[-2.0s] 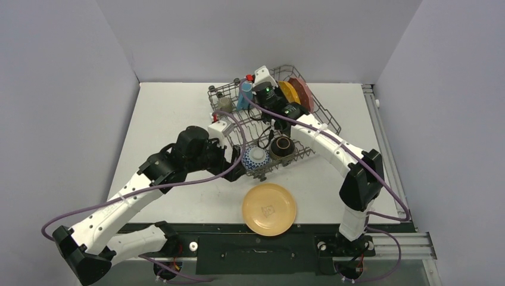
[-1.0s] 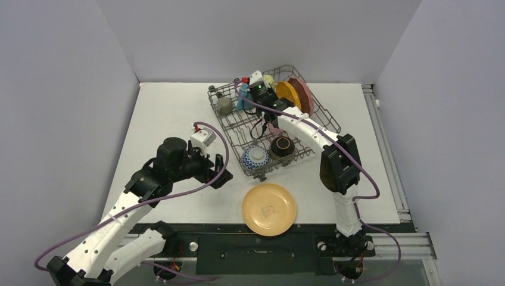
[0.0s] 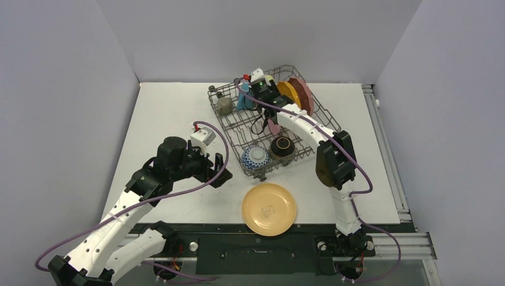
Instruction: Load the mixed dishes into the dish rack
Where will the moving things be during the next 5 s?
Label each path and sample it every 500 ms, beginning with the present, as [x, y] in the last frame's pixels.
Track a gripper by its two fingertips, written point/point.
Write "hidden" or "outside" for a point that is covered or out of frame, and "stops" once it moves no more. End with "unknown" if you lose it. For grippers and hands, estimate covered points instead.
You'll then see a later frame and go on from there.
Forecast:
robot's left gripper: [214, 164]/[232, 174] [214, 164]/[231, 174] [214, 164]/[231, 173] [214, 164]/[231, 173] [215, 166]/[232, 175] [225, 185]/[242, 192] [228, 200]/[246, 202] [237, 206]/[249, 206] [244, 208]/[248, 208] stops
robot's right gripper: [271, 102]/[278, 98] [269, 99]/[279, 95] [267, 96]/[277, 93] [267, 96]/[278, 92] [278, 108]/[290, 106] [292, 146]/[304, 144] [295, 173]/[306, 172] [296, 177]/[307, 177] [296, 180]/[306, 180] [297, 180]/[307, 181] [293, 185]/[304, 185]

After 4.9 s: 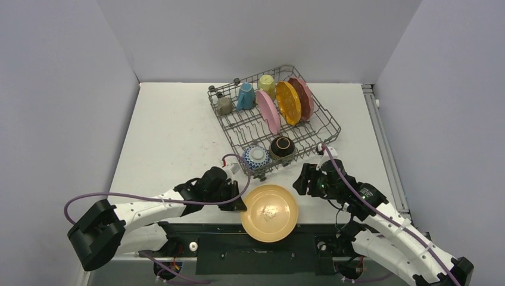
light orange plate: [270, 213] [268, 204] [267, 197] [267, 197] [268, 195] [268, 174] [268, 153] [268, 133] [259, 120] [250, 118] [246, 120]
robot's left gripper: [247, 209]/[247, 209] [245, 205]/[245, 205] [244, 195]/[244, 195] [244, 194]/[244, 194] [243, 194]/[245, 194] [234, 185]/[246, 185] [224, 174]/[240, 177] [217, 173]/[233, 180] [214, 172]/[231, 180] [211, 174]/[229, 181] [208, 172]/[226, 179]
robot's right gripper: [295, 184]/[305, 185] [288, 195]/[299, 194] [282, 201]/[290, 200] [279, 194]/[283, 194] [283, 193]/[284, 193] [287, 179]/[288, 179] [286, 157]/[288, 157] [283, 127]/[285, 126] [272, 112]/[274, 111] [260, 108]/[261, 108] [256, 111]/[258, 110]

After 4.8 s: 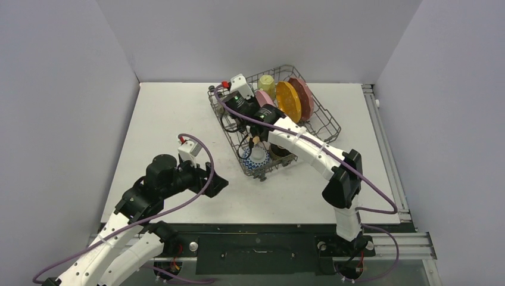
robot's left gripper: [210, 173]/[227, 181] [207, 171]/[225, 178] [206, 171]/[224, 177] [206, 171]/[223, 176] [205, 171]/[223, 176] [205, 171]/[223, 176] [205, 171]/[223, 176] [205, 171]/[223, 176] [205, 171]/[223, 176] [204, 170]/[222, 174] [200, 168]/[219, 171]
robot's right gripper: [256, 111]/[257, 110] [256, 109]/[258, 108] [253, 110]/[254, 110] [252, 112]/[254, 111] [250, 111]/[254, 109] [249, 111]/[255, 109] [244, 113]/[253, 109] [240, 114]/[250, 110] [239, 113]/[249, 109] [247, 109]/[260, 105] [272, 121]/[286, 118]

